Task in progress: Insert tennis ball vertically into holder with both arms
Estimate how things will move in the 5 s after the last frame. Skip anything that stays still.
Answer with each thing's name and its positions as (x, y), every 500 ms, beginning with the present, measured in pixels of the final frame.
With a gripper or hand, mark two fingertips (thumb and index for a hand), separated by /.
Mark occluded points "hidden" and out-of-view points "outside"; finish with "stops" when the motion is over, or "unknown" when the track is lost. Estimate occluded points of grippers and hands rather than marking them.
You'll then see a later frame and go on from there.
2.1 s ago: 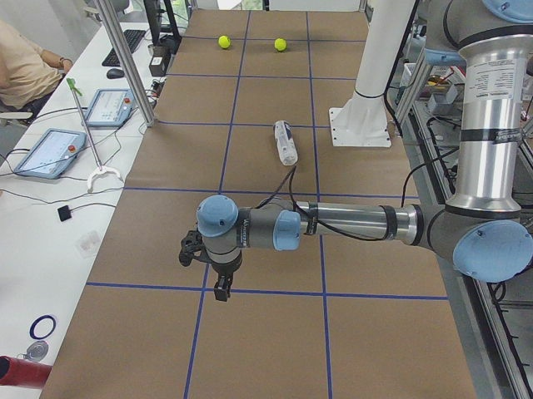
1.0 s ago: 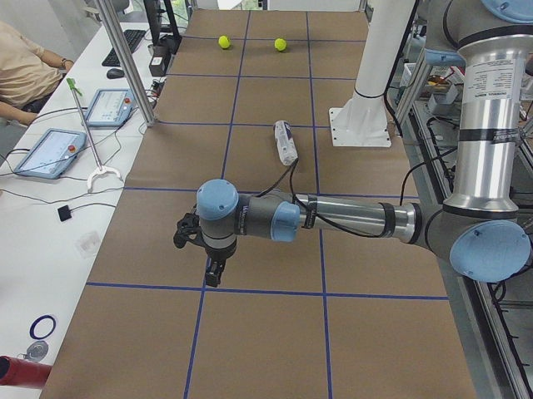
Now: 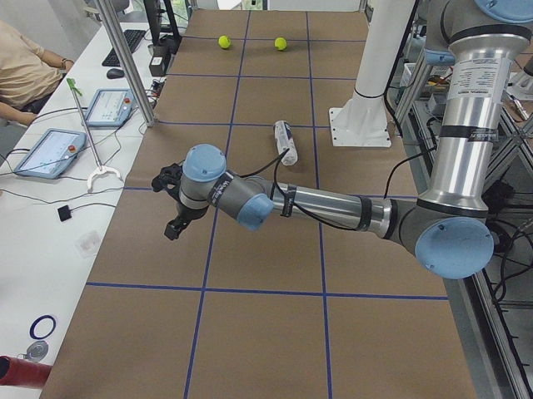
clear tennis ball can: (286, 143) (286, 143) (286, 143) (286, 143) (286, 143) (286, 143) (286, 143) (286, 143) (285, 144) (280, 134) (270, 116)
robot's left gripper: (175, 235)/(197, 215) (178, 175)/(201, 163) (200, 136)/(222, 128) (238, 121)/(258, 114) (267, 114)/(285, 111) (273, 119)/(292, 119) (272, 125)/(291, 124) (271, 130)/(289, 129) (272, 133)/(288, 132) (273, 130)/(288, 129) (263, 106)/(278, 106)

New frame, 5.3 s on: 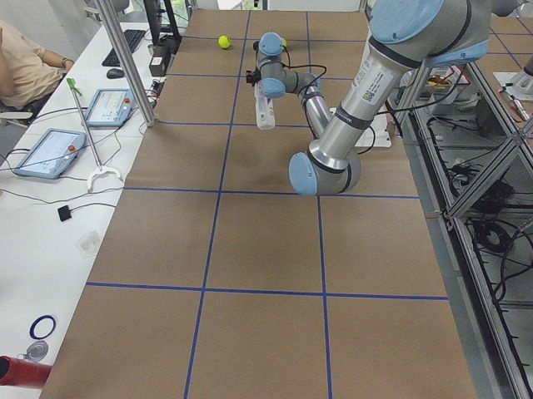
clear tennis ball can: (264, 104) (262, 91) (254, 91) (245, 93) (239, 96) (240, 100) (242, 105) (242, 109) stops
human hand on the left: outside outside outside outside (15, 69)/(18, 64) (23, 86)/(24, 85) (31, 103)/(29, 106) (36, 112)/(32, 119) (32, 100)/(32, 107) (28, 87)/(31, 94) outside
robot's left gripper: (254, 88)/(270, 89) (250, 69)/(266, 68) (239, 63)/(255, 62) (230, 70)/(245, 68) (228, 81)/(243, 78) (230, 89)/(244, 86) (231, 89)/(249, 85) (230, 93)/(249, 89) (231, 98)/(249, 94) stops

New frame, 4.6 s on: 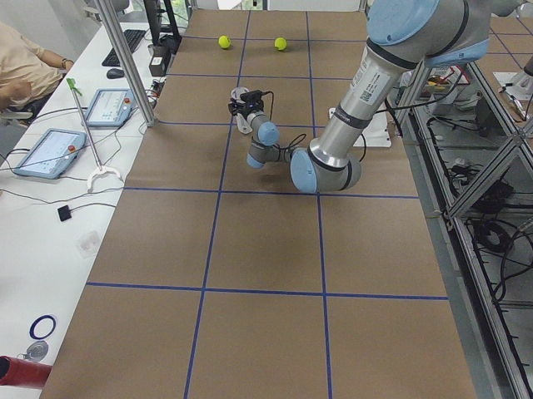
yellow tennis ball: (280, 44) (280, 44) (280, 44) (280, 44) (280, 44) (280, 44) (280, 44) (280, 44) (273, 45) (263, 47) (254, 50)
robot's right gripper: (256, 6)/outside (256, 9)/(254, 2) (265, 26)/(265, 19) (275, 35)/(275, 28) (277, 41)/(276, 33) (280, 43)/(280, 35) (282, 46)/(281, 37) (283, 48)/(282, 41) (279, 49)/(278, 43) (269, 51)/(268, 46) (254, 52)/(255, 49)

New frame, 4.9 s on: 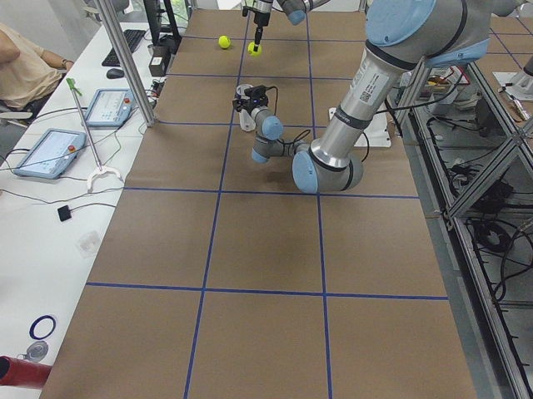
yellow tennis ball: (254, 49) (251, 56) (248, 63) (248, 68) (248, 78) (248, 96) (247, 114) (247, 122) stops
robot's right gripper: (255, 52)/(256, 49) (251, 56)/(254, 52) (247, 66)/(252, 61) (246, 75)/(251, 68) (248, 79)/(253, 72) (248, 80)/(255, 71) (248, 79)/(254, 70) (236, 67)/(240, 56) (225, 49)/(226, 39) (220, 44)/(219, 35) (225, 42)/(223, 34)

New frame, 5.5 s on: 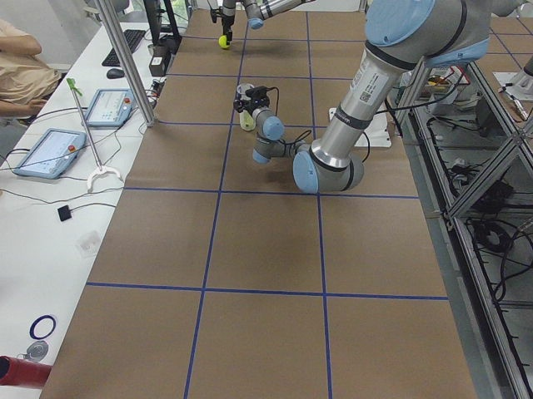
yellow tennis ball: (224, 42) (223, 40) (225, 46) (228, 53) (232, 59) (237, 68) (242, 78) (246, 104) (247, 106) stops
robot's left gripper: (237, 98)/(255, 94) (237, 98)/(255, 94) (237, 97)/(255, 93) (238, 97)/(255, 93) (238, 97)/(255, 93) (238, 97)/(255, 93) (238, 97)/(255, 93) (237, 97)/(255, 93) (237, 97)/(255, 92) (237, 96)/(255, 92) (234, 88)/(253, 83)
robot's right gripper: (229, 45)/(226, 36) (227, 45)/(225, 38) (219, 45)/(218, 39) (219, 50)/(220, 45) (230, 60)/(234, 56) (240, 76)/(245, 71) (241, 81)/(247, 75) (241, 80)/(248, 72) (241, 76)/(247, 68) (229, 52)/(232, 43) (226, 26)/(225, 16)

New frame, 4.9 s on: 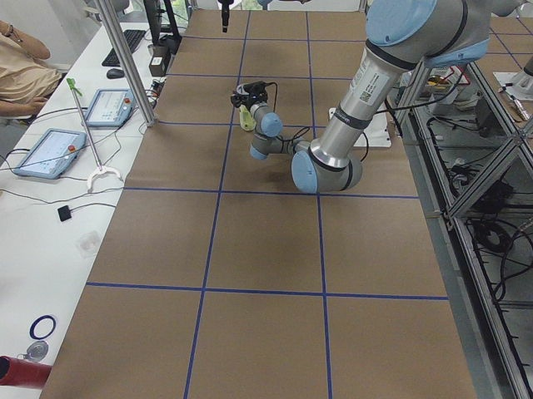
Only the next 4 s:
human hand on the right: (1, 28)/(0, 22) (1, 27)/(0, 20) (1, 26)/(0, 20) (1, 25)/(0, 19) (2, 24)/(0, 18) (2, 27)/(0, 21) (40, 59)/(39, 61) (61, 73)/(60, 79) (65, 71)/(65, 76)
human hand on the left: (43, 98)/(47, 101) (43, 98)/(47, 101) (44, 98)/(48, 101) (44, 98)/(48, 101) (44, 97)/(48, 101) (44, 97)/(48, 101) (48, 85)/(53, 91) (54, 79)/(58, 86) (60, 80)/(63, 86)
robot's left gripper: (234, 90)/(253, 86) (227, 80)/(246, 76) (201, 101)/(221, 96) (171, 144)/(193, 138) (149, 183)/(173, 170) (165, 238)/(186, 219) (175, 271)/(196, 250) (179, 271)/(198, 248) (206, 274)/(220, 247)
robot's right gripper: (225, 29)/(225, 19) (229, 14)/(227, 5) (245, 7)/outside (258, 8)/(258, 1) stops

